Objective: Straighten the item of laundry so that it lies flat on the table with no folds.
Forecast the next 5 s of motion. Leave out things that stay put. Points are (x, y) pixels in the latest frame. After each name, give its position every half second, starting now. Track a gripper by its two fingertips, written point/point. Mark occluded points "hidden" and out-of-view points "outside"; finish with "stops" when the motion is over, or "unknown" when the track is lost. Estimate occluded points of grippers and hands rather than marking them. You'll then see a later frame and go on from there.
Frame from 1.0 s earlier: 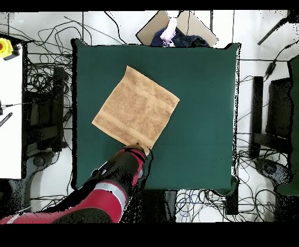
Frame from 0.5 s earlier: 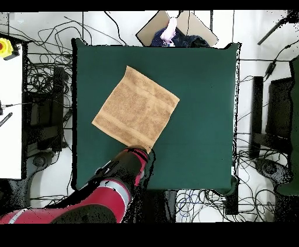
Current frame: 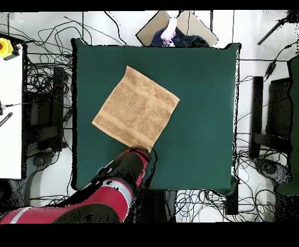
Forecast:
tan towel: (136, 110) (136, 110) (136, 110) (137, 111) (140, 113) (143, 116) (144, 117) (143, 117) (143, 118) (143, 119) (144, 121)
gripper: (136, 152)/(136, 152) (136, 152)/(136, 152) (136, 152)/(136, 152) (136, 153)/(136, 153) (141, 154)/(141, 154) (157, 156)/(157, 156) (152, 157)/(152, 157) (147, 157)/(147, 157) (152, 160)/(152, 160) (154, 160)/(154, 160) (155, 162)/(155, 162)

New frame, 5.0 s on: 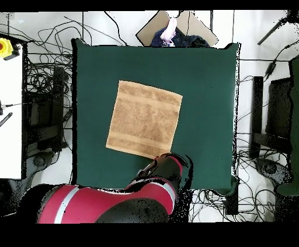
gripper: (155, 162)/(155, 162) (157, 163)/(157, 163) (158, 162)/(158, 162) (160, 158)/(160, 158) (161, 156)/(161, 156) (164, 155)/(164, 155) (163, 159)/(163, 159) (162, 161)/(161, 158) (162, 163)/(160, 156) (161, 164)/(159, 157) (152, 170)/(151, 161)

